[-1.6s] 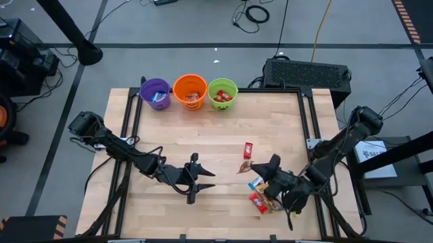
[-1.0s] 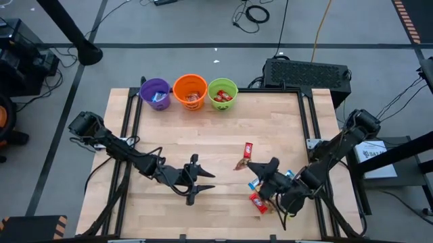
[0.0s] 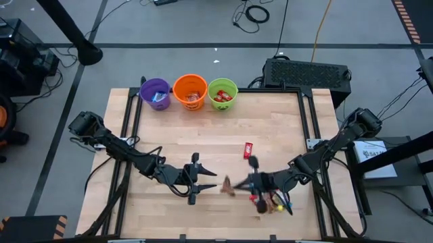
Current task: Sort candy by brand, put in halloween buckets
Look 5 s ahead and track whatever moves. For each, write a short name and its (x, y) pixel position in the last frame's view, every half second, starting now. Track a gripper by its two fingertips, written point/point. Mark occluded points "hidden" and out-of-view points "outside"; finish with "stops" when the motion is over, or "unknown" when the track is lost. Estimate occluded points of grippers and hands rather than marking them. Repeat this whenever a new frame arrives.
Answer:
brown wrapped candy: (227, 187) (228, 157) (225, 131) (213, 118) (200, 104) (192, 97) stops
robot's left gripper: (217, 176)/(216, 186) (217, 174)/(216, 184) (203, 160)/(203, 170) (198, 149)/(199, 159) (198, 145)/(200, 155) (198, 148)/(200, 158) (199, 158)/(200, 168) (212, 164)/(213, 174) (216, 161)/(217, 170) (216, 157)/(218, 166) (216, 157)/(218, 166)
robot's right gripper: (233, 187)/(233, 187) (231, 181)/(231, 181) (229, 125)/(229, 125) (221, 79)/(221, 79) (196, 85)/(196, 84) (198, 90)/(205, 80) (247, 138)/(250, 126) (248, 164)/(251, 155) (250, 146)/(254, 141) (247, 147)/(250, 142) (246, 147)/(249, 142)

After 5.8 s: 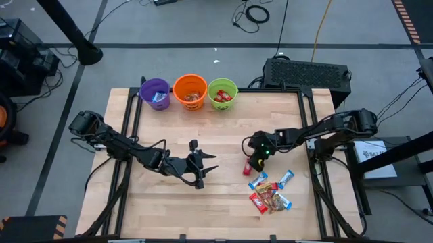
red candy bar: (248, 167) (248, 167) (249, 167) (249, 167) (247, 166) (246, 164) (245, 164) (246, 164) (246, 165) (245, 161) (245, 149)
robot's right gripper: (248, 163)/(250, 159) (250, 162)/(250, 161) (250, 162)/(251, 159) (250, 159)/(250, 159) (256, 173)/(256, 171) (250, 173)/(251, 171) (245, 165)/(246, 162) (246, 169)/(250, 157) (248, 170)/(250, 164) (244, 170)/(245, 164) (247, 149)/(248, 142)

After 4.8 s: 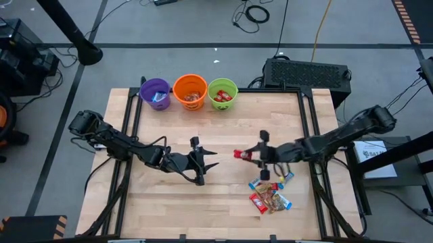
red candy bar: (242, 155) (250, 141) (249, 125) (247, 110) (237, 87) (226, 88) (222, 97) stops
blue and white candy bar: (258, 180) (258, 180) (258, 180) (258, 180) (258, 180) (258, 180) (258, 180) (258, 180) (256, 179) (253, 176) (249, 173)
robot's left gripper: (217, 154)/(219, 163) (215, 148)/(216, 157) (215, 146)/(216, 156) (216, 139)/(218, 149) (217, 134)/(219, 144) (218, 137)/(220, 146) (217, 145)/(219, 155) (219, 147)/(220, 156) (222, 151)/(223, 160) (222, 153)/(224, 162) (224, 159)/(224, 168)
robot's right gripper: (243, 159)/(243, 152) (249, 145)/(250, 138) (249, 139)/(251, 133) (248, 130)/(251, 124) (240, 86)/(244, 83) (218, 90)/(224, 85) (247, 131)/(252, 121) (261, 171)/(261, 161) (263, 177)/(264, 171) (253, 162)/(253, 162) (252, 173)/(252, 173)

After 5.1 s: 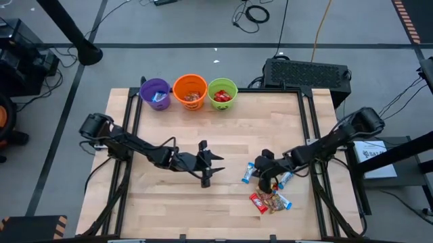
robot's left gripper: (224, 159)/(225, 168) (224, 157)/(226, 166) (225, 159)/(226, 168) (235, 169)/(235, 178) (236, 166)/(234, 174) (234, 163)/(233, 171) (235, 166)/(234, 173) (234, 169)/(234, 169) (236, 169)/(236, 169) (239, 167)/(239, 167) (242, 167)/(242, 167)
robot's right gripper: (252, 175)/(252, 175) (242, 178)/(243, 177) (253, 175)/(253, 174) (259, 173)/(259, 173) (255, 173)/(256, 173) (255, 173)/(255, 172) (255, 173)/(255, 173) (255, 173)/(255, 173) (256, 173)/(256, 173) (256, 174)/(256, 172) (257, 176)/(257, 168)

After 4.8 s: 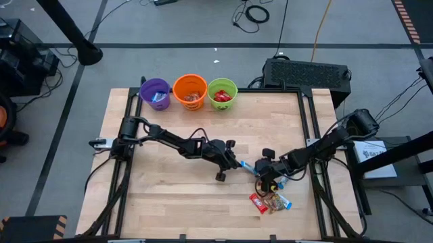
blue and white candy bar: (249, 168) (242, 168) (242, 168) (241, 168) (241, 166) (241, 165) (242, 163) stops
robot's left gripper: (241, 167)/(241, 167) (240, 164)/(240, 164) (230, 171)/(230, 171) (231, 169)/(230, 170) (231, 168)/(231, 168) (231, 166)/(231, 167) (232, 164)/(232, 164) (232, 164)/(232, 164) (233, 164)/(232, 165) (231, 161)/(231, 162) (232, 160)/(231, 164)
robot's right gripper: (256, 176)/(256, 169) (257, 175)/(257, 168) (252, 173)/(252, 165) (250, 172)/(250, 167) (252, 171)/(251, 164) (252, 169)/(250, 160) (250, 167)/(248, 161) (250, 164)/(249, 161) (249, 163)/(249, 163) (251, 163)/(251, 163) (253, 162)/(253, 161)

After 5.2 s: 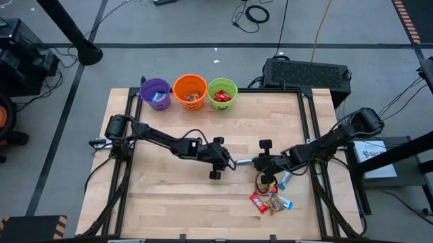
blue and white candy bar: (244, 161) (244, 160) (244, 159) (244, 159) (244, 158) (243, 151) (240, 154) (215, 127) (177, 78) (159, 95) (159, 97)
robot's left gripper: (231, 158)/(230, 165) (235, 155)/(235, 164) (236, 158)/(236, 163) (237, 159)/(237, 160) (235, 157)/(235, 157) (232, 143)/(232, 143) (229, 148)/(229, 148) (223, 125)/(223, 125) (172, 86)/(173, 87) (150, 94)/(150, 94) (149, 93)/(154, 95)
robot's right gripper: (253, 161)/(253, 161) (252, 159)/(252, 159) (252, 159)/(252, 159) (252, 160)/(252, 160) (255, 158)/(256, 151) (257, 156)/(260, 148) (258, 158)/(260, 150) (257, 153)/(259, 145) (253, 148)/(256, 139) stops

